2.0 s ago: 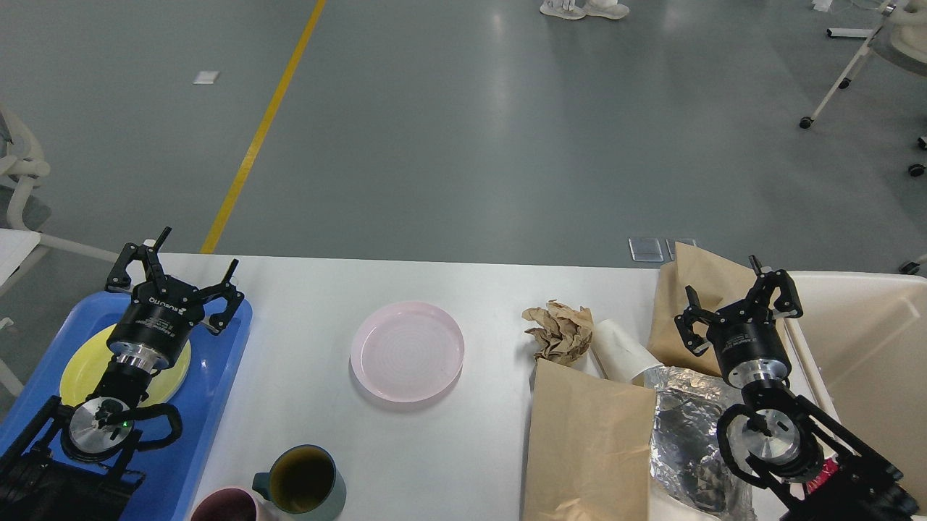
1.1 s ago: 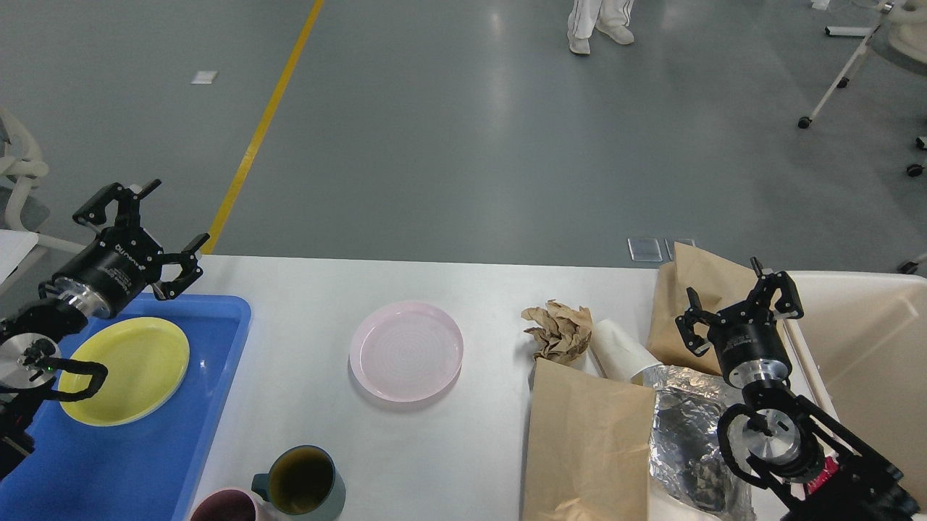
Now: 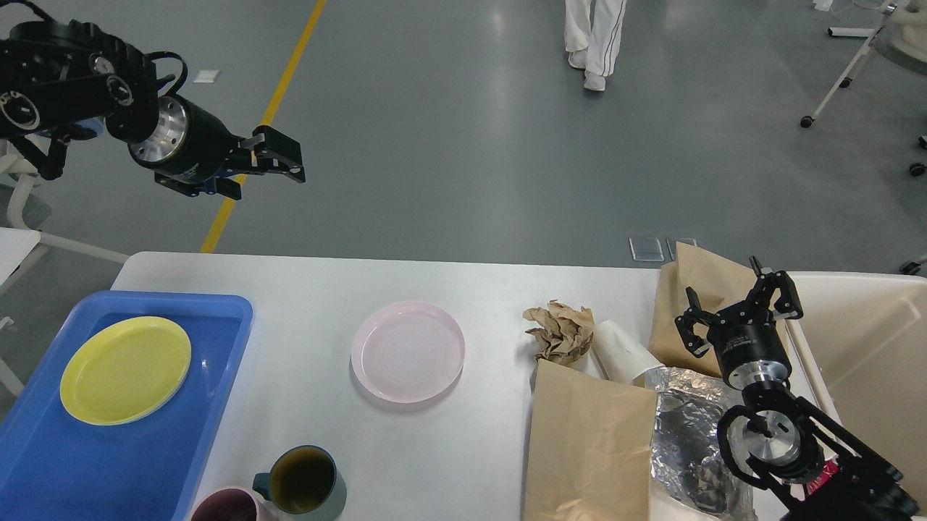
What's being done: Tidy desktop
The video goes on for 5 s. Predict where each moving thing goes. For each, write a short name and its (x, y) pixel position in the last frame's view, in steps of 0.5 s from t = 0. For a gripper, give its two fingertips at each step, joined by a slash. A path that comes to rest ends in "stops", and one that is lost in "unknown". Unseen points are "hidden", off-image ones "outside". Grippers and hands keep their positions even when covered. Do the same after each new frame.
dark teal mug: (303, 485) (303, 485) (303, 485) (303, 485) (303, 485) (303, 485) (303, 485) (303, 485) (303, 485) (310, 477) (284, 429)
robot's left gripper: (308, 177)/(246, 189) (353, 267)/(269, 262) (321, 296)/(223, 298) (314, 311)/(222, 317) (301, 403)/(223, 405) (309, 437)/(246, 423) (308, 465)/(249, 445) (308, 465)/(260, 449) (299, 469)/(278, 462) (284, 464)/(284, 464) (257, 416)/(257, 416)

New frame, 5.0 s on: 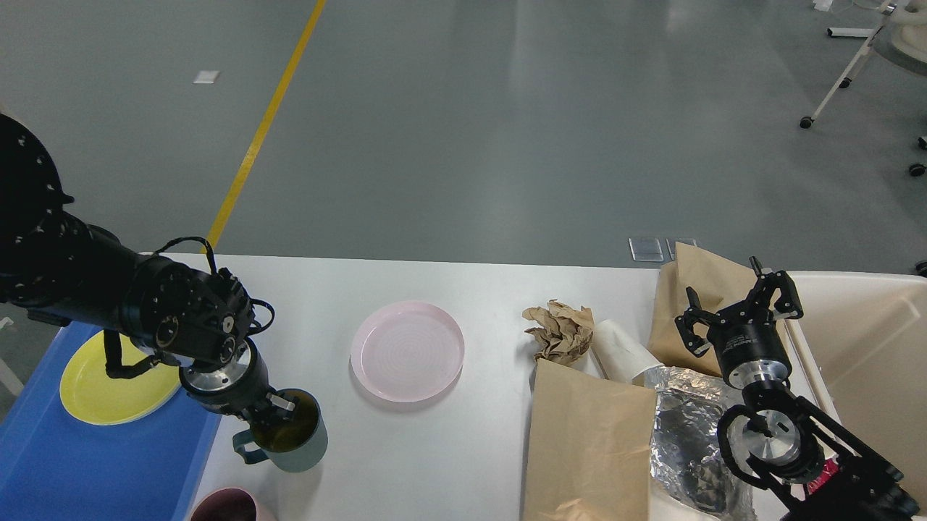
dark teal mug: (285, 431) (261, 378) (194, 341) (70, 359) (17, 424) (20, 443) (0, 463) (17, 447) (23, 453) stops
robot's left gripper: (258, 419)/(258, 419) (228, 364)/(228, 364) (158, 334)/(158, 334) (15, 362)/(15, 362) outside outside outside outside (1, 427)/outside (75, 363)/(0, 391) (216, 276)/(139, 285)

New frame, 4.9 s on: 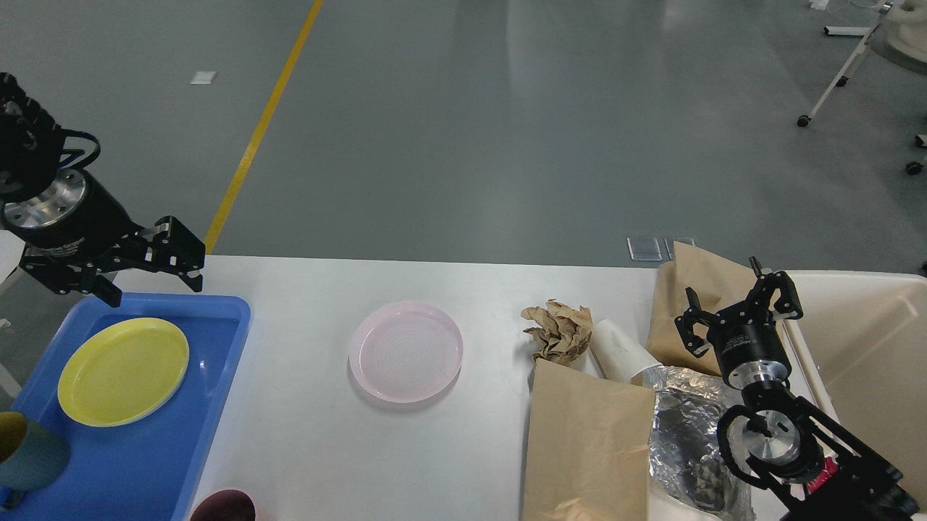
pink mug: (227, 520) (227, 520) (227, 520) (227, 520) (227, 520) (227, 520) (227, 520) (227, 520) (231, 507) (228, 465) (218, 399)
robot's left gripper: (195, 281)/(120, 293) (287, 298)/(198, 299) (285, 317)/(195, 321) (222, 411)/(141, 416) (178, 489)/(122, 462) (223, 510)/(175, 481) (212, 516)/(189, 499) (215, 509)/(204, 502) (205, 506)/(205, 506) (199, 453)/(199, 453) (181, 377)/(181, 377)

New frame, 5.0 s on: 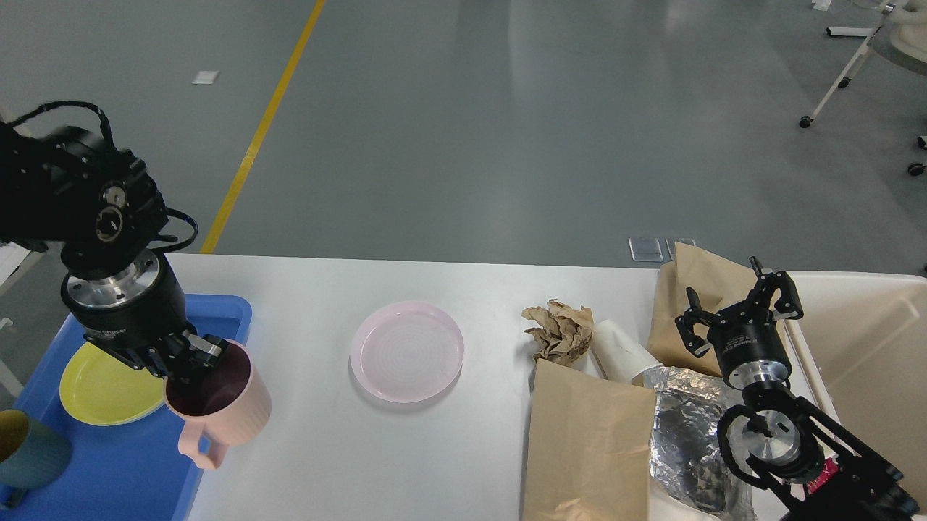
pink mug: (219, 399) (188, 372) (115, 409) (102, 437) (108, 449) (119, 452) stops
robot's left gripper: (182, 380)/(182, 380) (141, 361)/(141, 361) (62, 414)/(62, 414) (63, 445)/(63, 445) (63, 451)/(62, 452) (105, 438)/(33, 456) (110, 422)/(37, 443) (119, 332)/(41, 354) (224, 241)/(137, 249) (283, 267)/(194, 275) (314, 294)/(247, 317)

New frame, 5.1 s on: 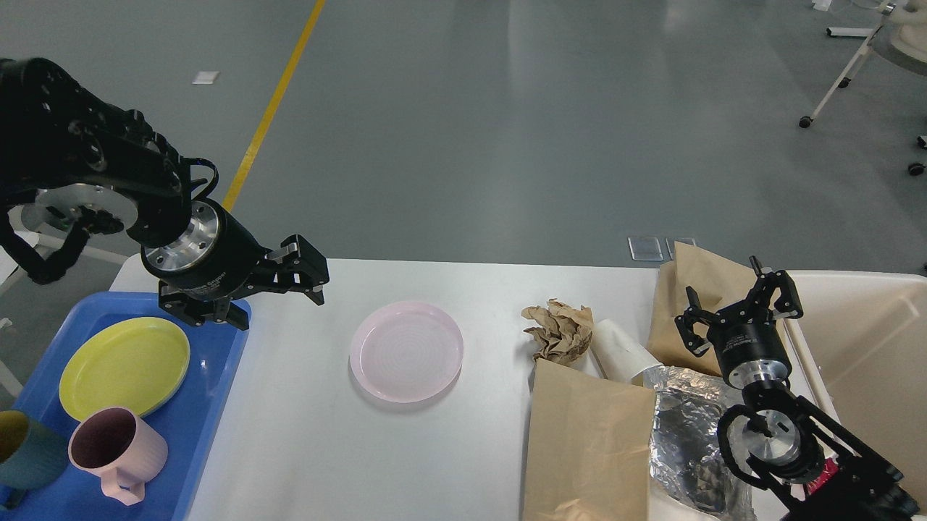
pink plate: (407, 352) (407, 352) (407, 352) (407, 352) (407, 352) (407, 352) (407, 352) (400, 338) (390, 319) (378, 290) (302, 254)
robot's left gripper: (316, 295)/(254, 323) (358, 313)/(313, 349) (360, 336)/(323, 375) (376, 345)/(345, 385) (373, 360)/(352, 387) (369, 366)/(355, 384) (363, 380)/(359, 385) (365, 388)/(365, 388) (350, 371)/(350, 371) (309, 314)/(309, 314) (258, 285)/(258, 285)

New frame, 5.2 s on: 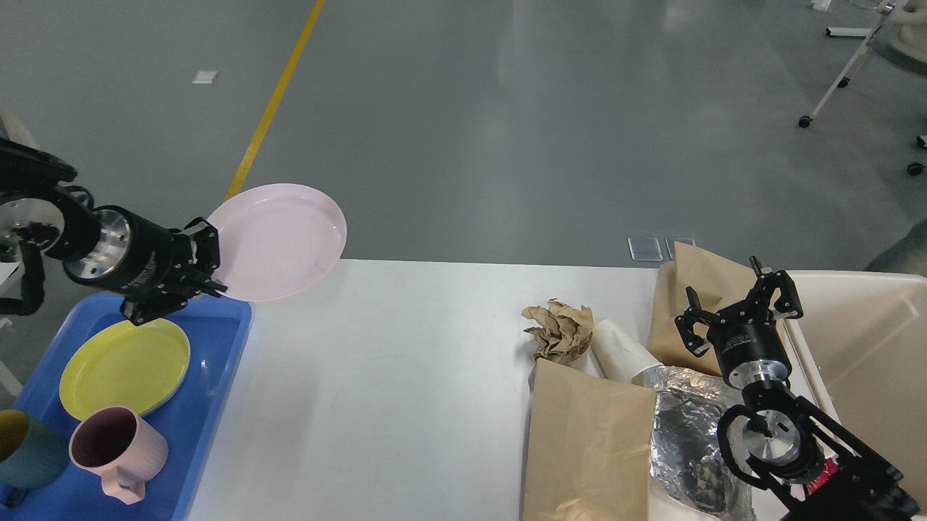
pink plate: (274, 242) (118, 283) (108, 324) (118, 348) (123, 360) stops
robot's left gripper: (200, 287)/(200, 287) (57, 334)/(57, 334) (49, 391)/(49, 391) (65, 404)/(65, 404) (79, 375)/(42, 420) (105, 287)/(73, 339) (159, 168)/(181, 226) (193, 138)/(242, 184) (174, 177)/(236, 212) (210, 211)/(267, 241) (209, 212)/(267, 240)

